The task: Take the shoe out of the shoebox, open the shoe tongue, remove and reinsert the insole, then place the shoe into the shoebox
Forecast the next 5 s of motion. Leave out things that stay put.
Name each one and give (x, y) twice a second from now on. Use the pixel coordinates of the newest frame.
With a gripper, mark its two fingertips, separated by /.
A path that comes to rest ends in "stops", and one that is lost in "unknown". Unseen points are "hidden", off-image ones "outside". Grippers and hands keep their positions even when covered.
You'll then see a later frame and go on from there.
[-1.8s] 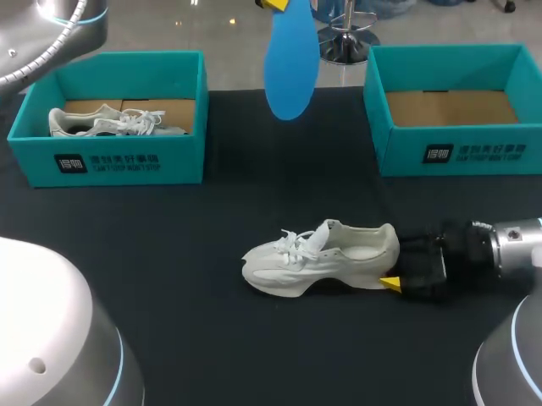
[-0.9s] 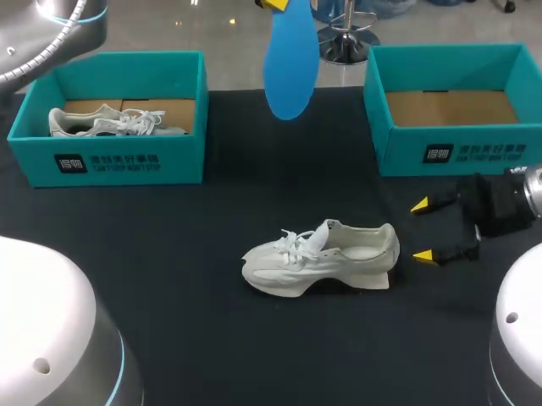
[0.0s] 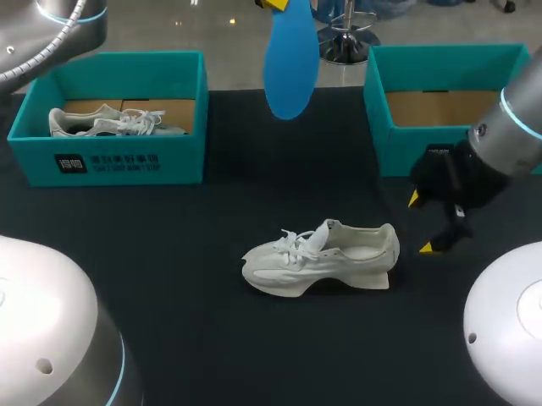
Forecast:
white sneaker: (322, 259) (322, 259) (322, 259) (322, 259) (322, 259) (322, 259) (321, 258) (321, 258) (320, 257) (332, 242) (343, 227)
right gripper: (419, 251)/(408, 206) (418, 250)/(407, 206) (416, 250)/(406, 206) (395, 240)/(388, 198) (373, 229)/(371, 189) (358, 241)/(355, 202) (357, 239)/(354, 211) (355, 238)/(354, 221) (354, 236)/(353, 230) (365, 219)/(364, 214) (376, 203)/(375, 197)

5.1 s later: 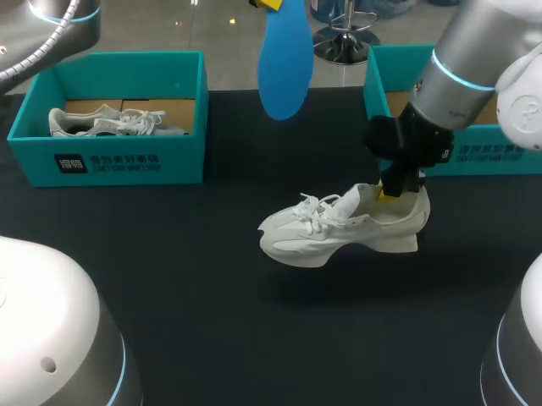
white sneaker: (346, 224) (353, 221) (356, 220) (359, 208) (353, 206) (349, 218) (339, 236) (335, 254) (334, 258) stops
right gripper: (379, 200)/(378, 194) (389, 207)/(389, 201) (390, 215)/(394, 210) (392, 215)/(398, 214) (380, 223)/(386, 224) (371, 242)/(377, 243) (360, 261)/(366, 262) (355, 273)/(363, 274) (337, 244)/(373, 255) (330, 199)/(374, 221) (331, 156)/(366, 186)

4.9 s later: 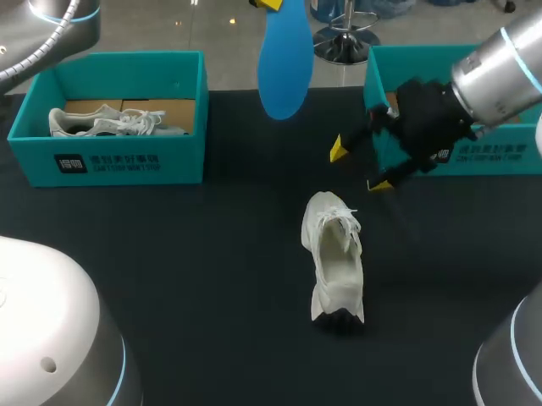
blue and black insole: (285, 47) (285, 47) (285, 47) (285, 47) (285, 47) (285, 47) (264, 43) (242, 40) (223, 39) (215, 46) (210, 52)
left gripper: (278, 11)/(279, 14) (278, 11)/(279, 14) (278, 11)/(279, 14) (278, 11)/(279, 14) (278, 11)/(279, 14) (278, 11)/(279, 14) (254, 9)/(254, 12) (229, 8)/(230, 11) (209, 12)/(209, 14) (205, 38)/(206, 38) (203, 55)/(204, 53)
right gripper: (331, 159)/(368, 188) (329, 142)/(356, 177) (327, 124)/(346, 165) (324, 107)/(340, 152) (332, 102)/(340, 156) (316, 106)/(319, 162) stops

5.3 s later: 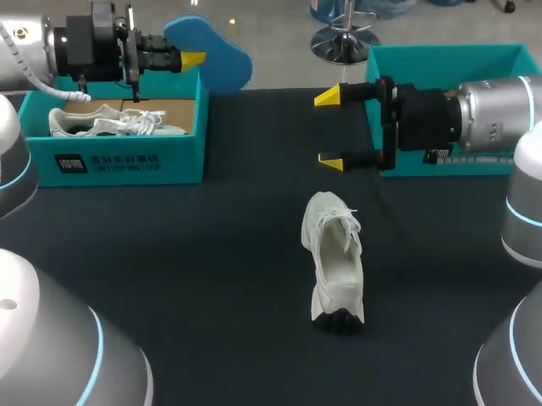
blue and black insole: (210, 53) (203, 66) (210, 93) (243, 124) (273, 145) (286, 154) (291, 156) (292, 147) (290, 150) stops
left gripper: (205, 58)/(206, 55) (196, 71)/(197, 67) (201, 96)/(202, 91) (233, 128)/(235, 123) (265, 149)/(267, 145) (280, 158)/(282, 153) (286, 161)/(289, 156) (286, 159)/(289, 155) (269, 150)/(275, 113) (215, 110)/(231, 54) (194, 96)/(227, 59)
right gripper: (314, 102)/(318, 159) (314, 102)/(318, 159) (314, 102)/(318, 159) (314, 102)/(318, 159) (314, 102)/(318, 159) (314, 107)/(319, 155) (315, 118)/(319, 145) (316, 128)/(318, 135) stops

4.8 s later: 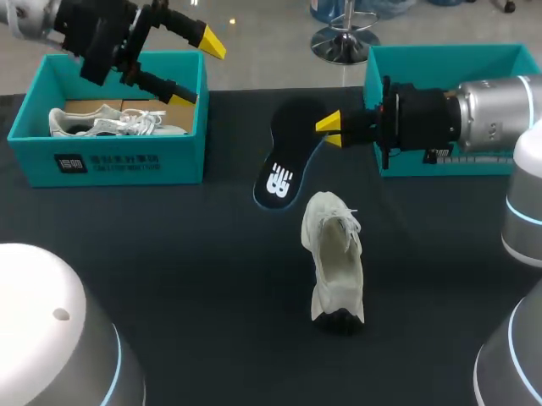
blue and black insole: (290, 152) (290, 152) (290, 153) (287, 158) (285, 162) stops
left gripper: (196, 101)/(224, 56) (191, 88)/(231, 64) (210, 66)/(265, 53) (211, 66)/(269, 58) (211, 67)/(272, 62) (206, 76)/(264, 67) (193, 99)/(240, 75) (179, 122)/(215, 82) (180, 137)/(206, 90) (190, 146)/(209, 98) (200, 156)/(211, 105)
right gripper: (316, 128)/(318, 135) (316, 128)/(318, 135) (316, 128)/(318, 135) (314, 132)/(316, 140) (311, 136)/(315, 144) stops

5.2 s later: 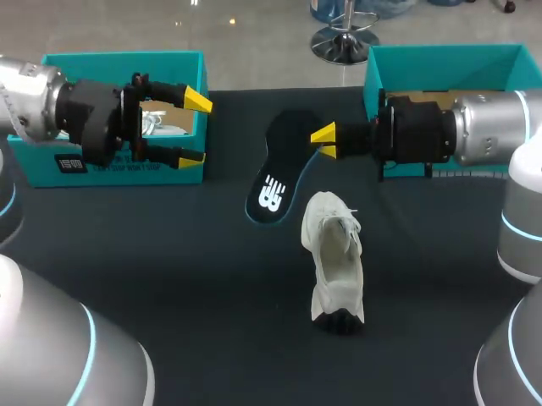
blue and black insole: (284, 166) (284, 166) (284, 166) (284, 164) (276, 168) (254, 174) (242, 176) stops
left gripper: (204, 160)/(212, 108) (247, 174)/(253, 118) (276, 170)/(283, 114) (285, 152)/(289, 141) (279, 154)/(282, 148) (260, 161)/(264, 156) (250, 164)/(254, 158) stops
right gripper: (310, 139)/(313, 146) (310, 139)/(313, 146) (310, 139)/(313, 146) (310, 139)/(313, 146) (318, 130)/(322, 153) (344, 111)/(361, 154) (366, 112)/(395, 153) (379, 127)/(416, 155) (397, 142)/(424, 159) (417, 157)/(430, 164) (429, 166)/(433, 167)

